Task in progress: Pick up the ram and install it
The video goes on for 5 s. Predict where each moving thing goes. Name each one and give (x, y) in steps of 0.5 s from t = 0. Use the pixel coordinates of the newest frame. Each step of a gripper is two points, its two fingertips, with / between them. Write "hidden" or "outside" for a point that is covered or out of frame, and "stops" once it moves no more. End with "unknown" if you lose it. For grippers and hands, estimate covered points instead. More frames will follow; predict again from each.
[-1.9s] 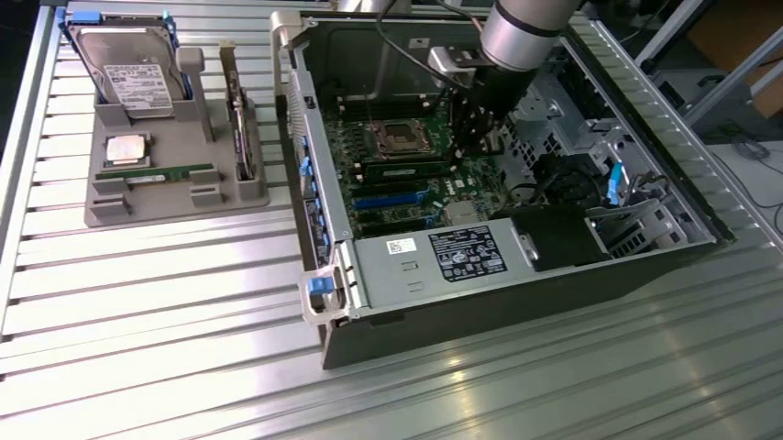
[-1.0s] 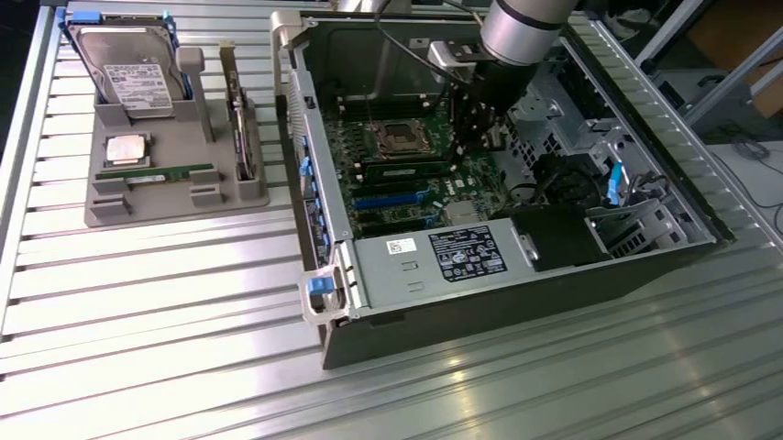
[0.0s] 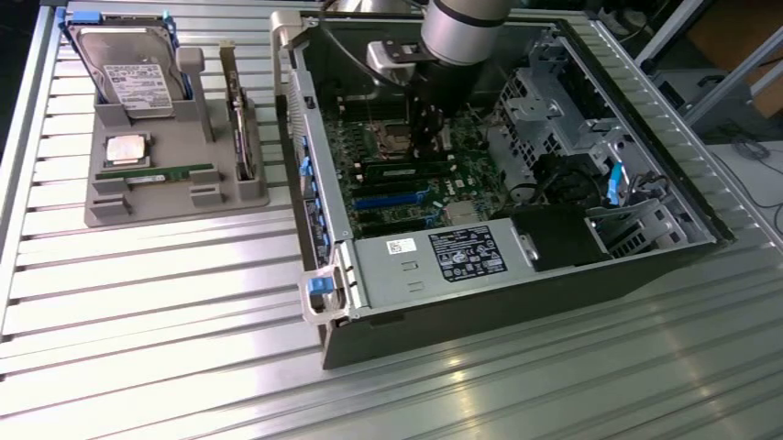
black robot gripper: (415, 161)/(414, 158) (397, 164)/(396, 160) (386, 166)/(385, 162) (385, 169)/(384, 165) (398, 166)/(396, 162) (412, 162)/(411, 158) (429, 158)/(428, 154) (446, 154)/(445, 150) (462, 149)/(460, 146) (469, 144)/(468, 140) (476, 138)/(475, 134)

